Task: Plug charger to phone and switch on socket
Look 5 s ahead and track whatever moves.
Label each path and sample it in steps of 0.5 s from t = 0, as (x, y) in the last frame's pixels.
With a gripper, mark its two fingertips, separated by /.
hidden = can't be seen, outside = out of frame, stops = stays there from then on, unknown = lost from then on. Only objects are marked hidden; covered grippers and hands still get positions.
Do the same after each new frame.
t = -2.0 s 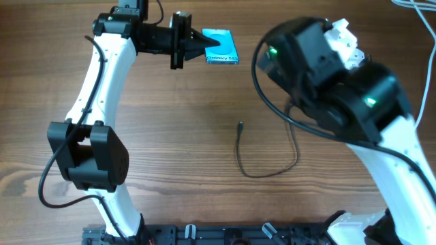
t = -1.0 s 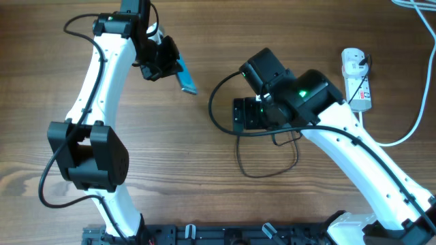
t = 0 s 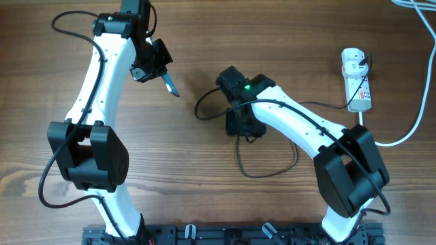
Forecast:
blue Galaxy smartphone: (166, 76) (166, 76) (166, 76) (166, 76) (166, 76) (166, 76) (166, 76) (167, 76) (188, 59) (213, 44) (225, 48)
robot's left gripper: (163, 74)/(164, 73) (163, 74)/(164, 73) (163, 74)/(164, 73) (163, 74)/(164, 73) (163, 73)/(164, 73) (163, 73)/(164, 73) (163, 73)/(164, 73) (163, 73)/(164, 73) (194, 52)/(194, 52) (216, 44)/(216, 44) (225, 51)/(225, 51)
robot's right gripper: (235, 132)/(249, 133) (236, 133)/(247, 135) (236, 131)/(246, 132) (236, 133)/(246, 134) (239, 133)/(243, 134) (237, 134)/(244, 135) (239, 135)/(243, 136) (240, 135)/(242, 135) (240, 134)/(240, 134) (233, 132)/(234, 131) (229, 125)/(230, 125)

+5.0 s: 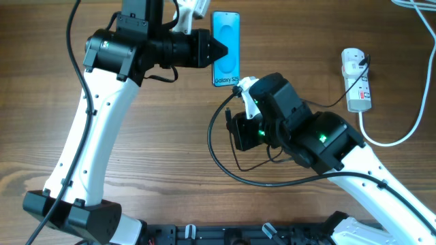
blue Galaxy smartphone: (225, 48) (224, 48) (228, 50) (229, 51) (231, 52) stops
robot's left gripper: (224, 50)/(224, 50) (224, 51)/(224, 51) (226, 52)/(226, 52) (230, 54)/(230, 54) stops
robot's right gripper: (229, 125)/(230, 125) (225, 118)/(226, 118) (228, 114)/(228, 114) (230, 113)/(230, 113) (232, 111)/(233, 111) stops

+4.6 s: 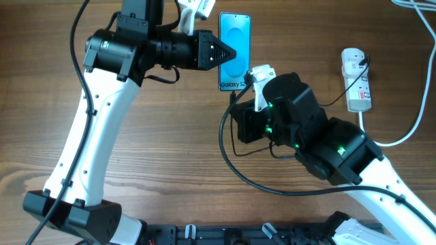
blue Galaxy smartphone: (234, 52) (235, 51) (235, 51) (235, 51) (235, 51) (234, 50) (232, 48) (227, 64) (223, 79) (221, 87) (219, 92)
black charging cable: (288, 119) (288, 119) (288, 119) (288, 118) (288, 118) (288, 119) (288, 119) (286, 122) (284, 125) stops
robot's left gripper: (233, 54)/(233, 54) (233, 54)/(233, 54) (233, 54)/(234, 54) (234, 54)/(234, 54) (234, 54)/(234, 54) (232, 53)/(232, 54) (230, 53)/(231, 53) (229, 59)/(229, 59) (221, 80)/(221, 80) (222, 92)/(222, 92) (221, 96)/(223, 95)
robot's right gripper: (232, 109)/(232, 109) (232, 108)/(233, 108) (233, 107)/(233, 107) (233, 107)/(233, 107) (233, 107)/(234, 107) (233, 106)/(234, 106) (232, 103)/(232, 103) (227, 97)/(246, 92) (235, 126)/(272, 118) (246, 130)/(284, 125) (249, 129)/(288, 125)

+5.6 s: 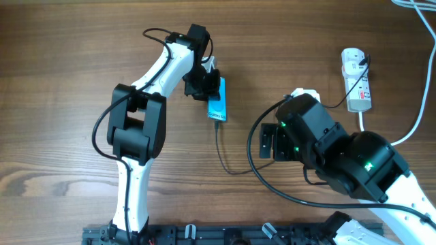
robot's left gripper: (211, 101)/(219, 100) (192, 105)/(217, 103) (160, 50)/(195, 39) (141, 45)/(180, 32) stops
robot's right gripper: (262, 134)/(303, 133) (283, 126)/(325, 132) (340, 78)/(377, 97) (407, 65)/(432, 94) (393, 70)/(417, 95) (377, 77)/(399, 100) (370, 77)/(392, 99) (368, 78)/(390, 100) (367, 77)/(388, 99) (364, 78)/(386, 100) (360, 85)/(382, 107)

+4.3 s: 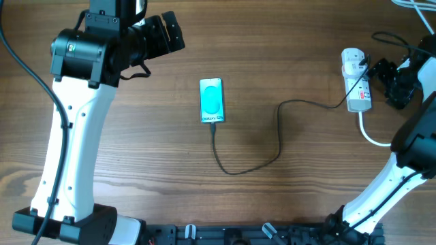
robot's right gripper: (366, 78)/(388, 99) (363, 80)/(385, 101) (375, 89)/(400, 114) (358, 94)/(391, 118) (336, 135)/(372, 156) (335, 151)/(372, 173) (321, 123)/(361, 130) (308, 127)/(349, 114) (303, 128)/(343, 117) (304, 127)/(341, 119) (303, 128)/(340, 121)

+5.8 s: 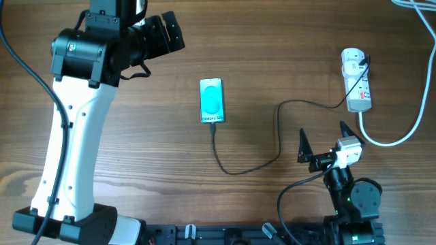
robot's left gripper: (140, 45)/(179, 32) (140, 45)/(179, 32) (140, 45)/(179, 32) (140, 45)/(179, 32) (140, 45)/(179, 32) (140, 45)/(179, 32) (137, 55)/(176, 43) (134, 79)/(173, 70) (123, 92)/(164, 87) (134, 121)/(173, 130) (135, 123)/(173, 133)

